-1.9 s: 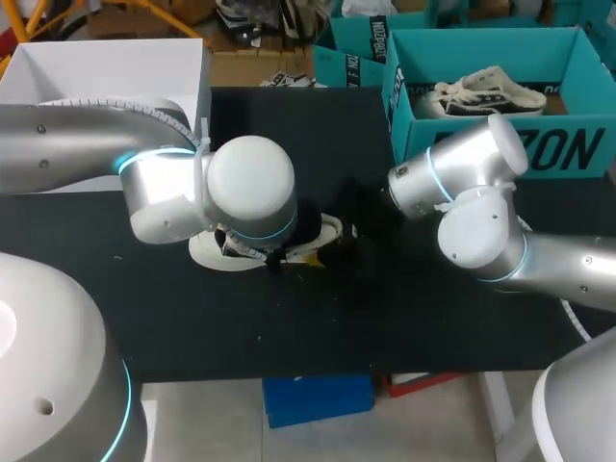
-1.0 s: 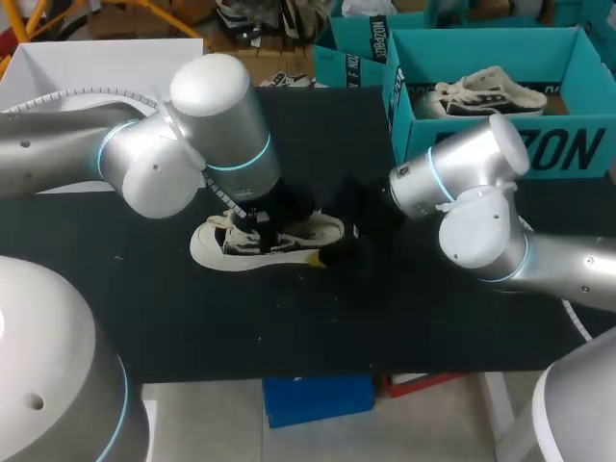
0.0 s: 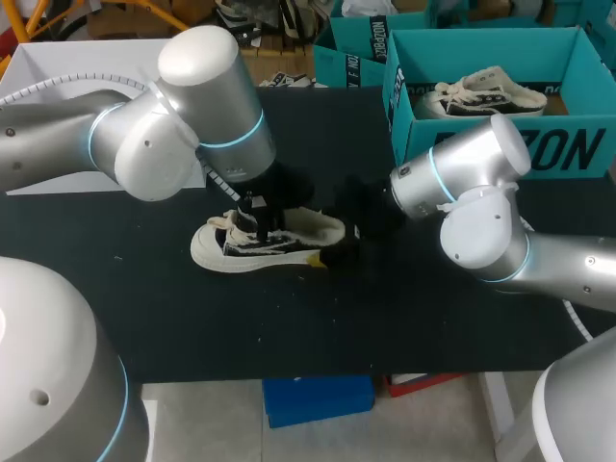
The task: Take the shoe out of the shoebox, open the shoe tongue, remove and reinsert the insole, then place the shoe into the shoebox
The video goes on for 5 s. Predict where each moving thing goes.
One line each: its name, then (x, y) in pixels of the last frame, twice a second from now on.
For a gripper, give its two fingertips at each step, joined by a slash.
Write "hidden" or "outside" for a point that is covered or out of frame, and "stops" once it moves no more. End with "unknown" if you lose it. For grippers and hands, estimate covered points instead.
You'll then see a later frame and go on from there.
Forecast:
blue and white insole: hidden (270, 242) (270, 240) (270, 241) (270, 242) (270, 242) (270, 241) (276, 233) (284, 220) (293, 207) (296, 182)
robot's left gripper: (285, 240)/(285, 240) (282, 237)/(282, 238) (280, 239)/(280, 239) (294, 234)/(293, 247) (295, 239)/(294, 252) (300, 238)/(300, 252) (310, 235)/(310, 248) (315, 237)/(315, 241) (313, 236)/(313, 239) (318, 207)/(318, 210) (304, 144)/(303, 147)

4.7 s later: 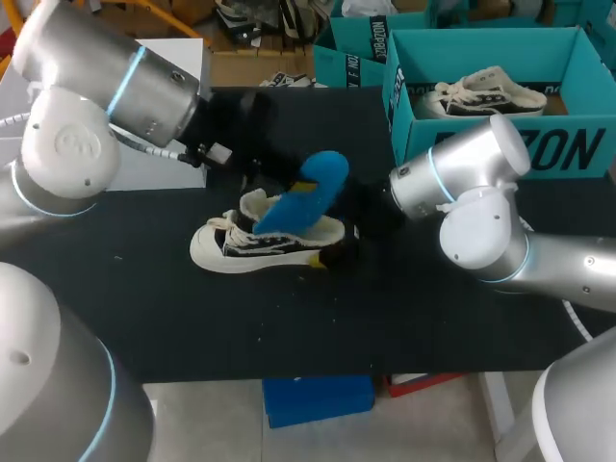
blue and white insole: (296, 202) (295, 168) (294, 134) (297, 103) (303, 74) (290, 90) (285, 106) stops
robot's left gripper: (315, 184)/(315, 187) (303, 117)/(302, 120) (301, 88)/(300, 91) (301, 83)/(300, 85) (297, 33)/(295, 34) (281, 38)/(280, 39) (275, 57)/(274, 58) stops
robot's right gripper: (306, 262)/(309, 231) (306, 262)/(309, 231) (306, 262)/(309, 231) (306, 262)/(309, 231) (306, 262)/(309, 231) (306, 262)/(309, 231) (306, 262)/(309, 231) (315, 260)/(317, 226) (322, 245)/(321, 212) (314, 239)/(314, 204) (309, 243)/(309, 207)

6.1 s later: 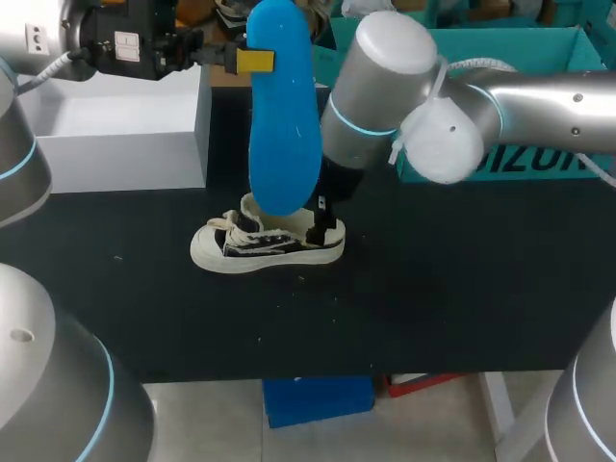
robot's right gripper: (305, 245)/(307, 206) (314, 247)/(310, 208) (315, 247)/(312, 208) (319, 257)/(317, 220) (324, 266)/(323, 229) (324, 268)/(324, 232) (326, 260)/(323, 222) (323, 230)/(319, 196) (305, 221)/(303, 189) (289, 229)/(287, 195) (280, 233)/(278, 200)

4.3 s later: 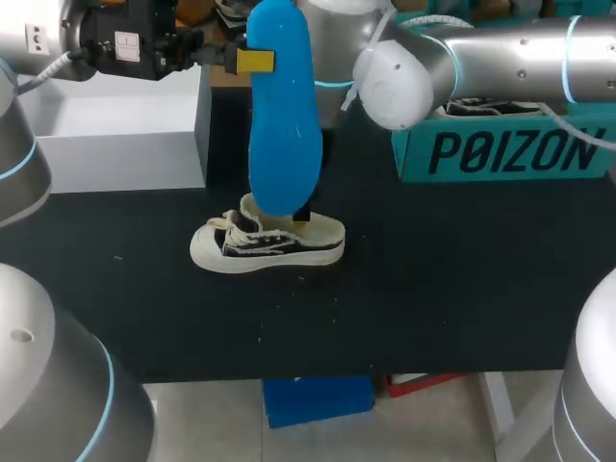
black and white canvas sneaker: (268, 241) (268, 241) (268, 241) (268, 241) (267, 239) (287, 204) (296, 197) (301, 199) (306, 201) (310, 216) (310, 216)
robot's right gripper: (294, 226)/(293, 193) (284, 231)/(282, 198) (281, 238)/(280, 208) (280, 228)/(279, 222) (279, 225)/(279, 225) (300, 187)/(300, 186) (317, 174)/(317, 173) (320, 190)/(321, 190) (326, 199)/(327, 199) (326, 217)/(330, 216) (308, 206)/(345, 206)

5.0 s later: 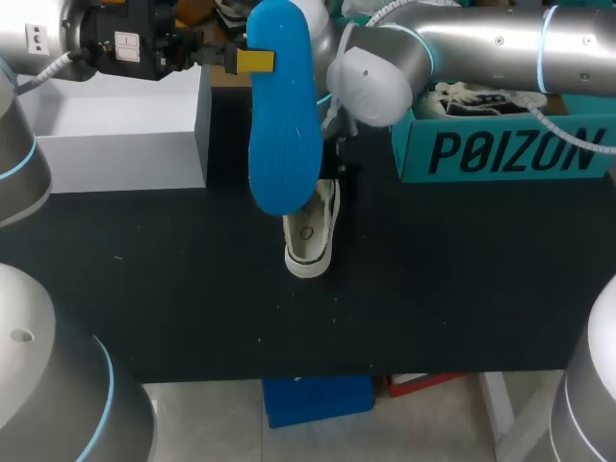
blue and white insole: (284, 108) (284, 108) (284, 108) (284, 108) (284, 108) (284, 108) (308, 132) (314, 135) (305, 162) (287, 234) (274, 279)
robot's left gripper: (274, 59)/(273, 60) (274, 59)/(273, 60) (274, 59)/(273, 60) (274, 59)/(273, 60) (274, 59)/(273, 60) (274, 59)/(273, 60) (304, 93)/(303, 96) (307, 122)/(307, 127) (316, 162)/(314, 168) (274, 254)/(272, 258) (269, 313)/(267, 317)
robot's right gripper: (308, 206)/(345, 206) (302, 185)/(349, 192) (312, 178)/(354, 193) (322, 160)/(357, 188) (334, 148)/(358, 181) (342, 138)/(353, 174) (349, 137)/(350, 172) stops

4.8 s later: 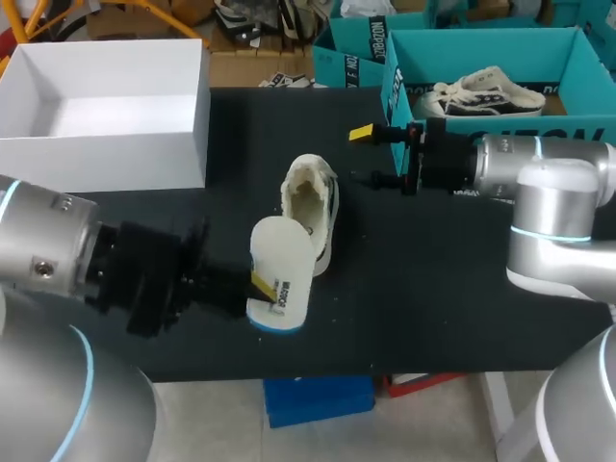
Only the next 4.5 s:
blue and white insole: (281, 273) (265, 287) (248, 300) (244, 295) (262, 254) (286, 212) (298, 191) stops
robot's left gripper: (274, 296)/(273, 301) (250, 318)/(248, 322) (242, 326)/(242, 330) (243, 332)/(243, 334) (260, 291)/(260, 293) (282, 247)/(282, 249) (296, 224)/(295, 226) stops
robot's right gripper: (350, 138)/(350, 173) (350, 138)/(350, 173) (350, 138)/(350, 173) (350, 138)/(350, 173) (350, 138)/(349, 173) (350, 138)/(349, 173) (350, 138)/(350, 173) (350, 138)/(349, 173) (330, 151)/(334, 184) (310, 159)/(315, 193)

